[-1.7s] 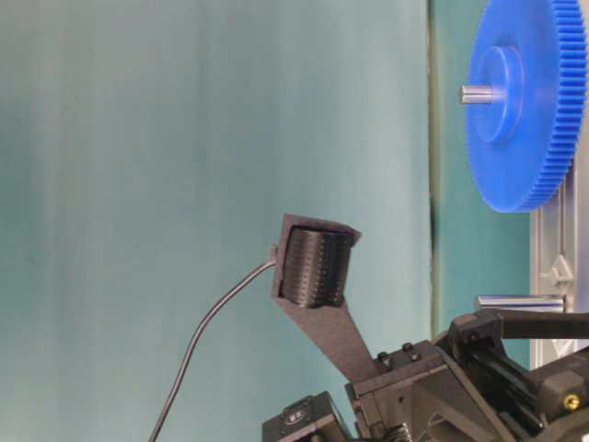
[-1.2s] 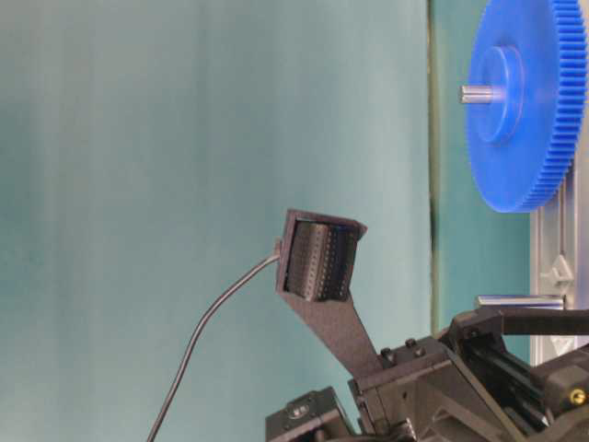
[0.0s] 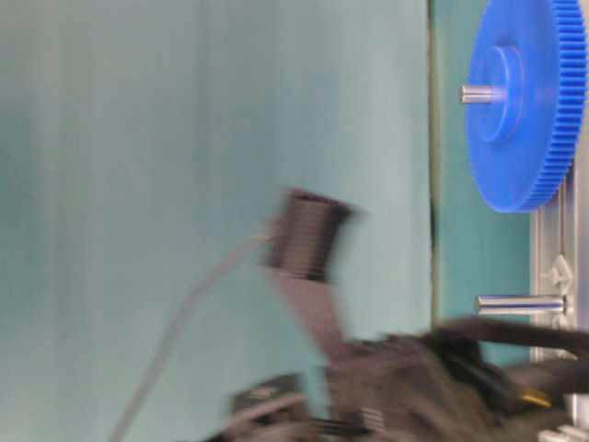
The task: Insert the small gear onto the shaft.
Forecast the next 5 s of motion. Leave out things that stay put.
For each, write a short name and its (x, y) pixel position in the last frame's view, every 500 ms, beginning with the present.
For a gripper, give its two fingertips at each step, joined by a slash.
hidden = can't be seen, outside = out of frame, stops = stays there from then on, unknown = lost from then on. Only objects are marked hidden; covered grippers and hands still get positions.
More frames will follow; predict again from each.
small blue gear: hidden (541, 344) (516, 323) (491, 302) (480, 292) (478, 298) (478, 305) (478, 305) (478, 308) (504, 308) (542, 306)
black robot gripper: outside (523, 350)/(554, 389) (498, 321)/(524, 350) (473, 292)/(494, 311) (461, 279)/(478, 295) (459, 285)/(474, 301) (459, 291)/(473, 308) (460, 291)/(474, 308) (461, 295)/(475, 312) (473, 324)/(485, 336) (459, 362)/(472, 369)

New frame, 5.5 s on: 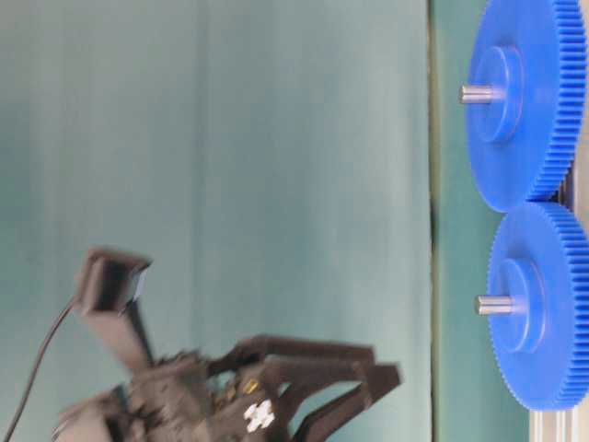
black robot gripper: (374, 355)/(400, 375) (308, 403)/(322, 421) (273, 435)/(287, 440) outside outside outside outside outside outside outside outside

